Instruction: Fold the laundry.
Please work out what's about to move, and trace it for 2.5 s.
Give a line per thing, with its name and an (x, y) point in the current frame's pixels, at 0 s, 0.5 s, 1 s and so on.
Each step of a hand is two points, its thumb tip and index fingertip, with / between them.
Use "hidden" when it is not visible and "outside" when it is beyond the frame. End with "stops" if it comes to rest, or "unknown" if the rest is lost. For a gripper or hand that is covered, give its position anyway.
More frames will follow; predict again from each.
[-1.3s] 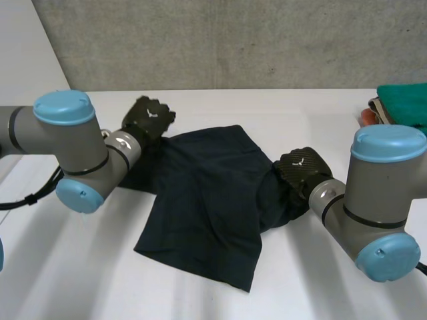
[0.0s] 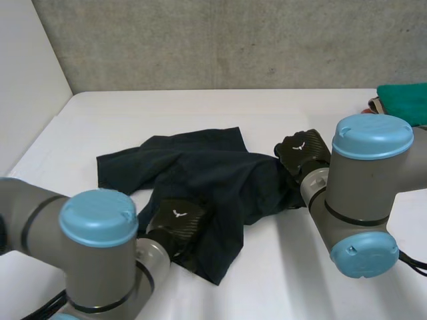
black shirt: (197, 189) (191, 184) (185, 178) (185, 180) (185, 51) (202, 112)
left robot hand: (195, 247)/(211, 215) (157, 189)/(168, 167) (120, 131)/(126, 119) (118, 133)/(123, 123) outside (142, 181)/(147, 170)
right robot hand: (283, 168)/(278, 154) (278, 153)/(271, 140) (274, 138)/(265, 127) (264, 165)/(257, 153) outside (282, 184)/(276, 172)

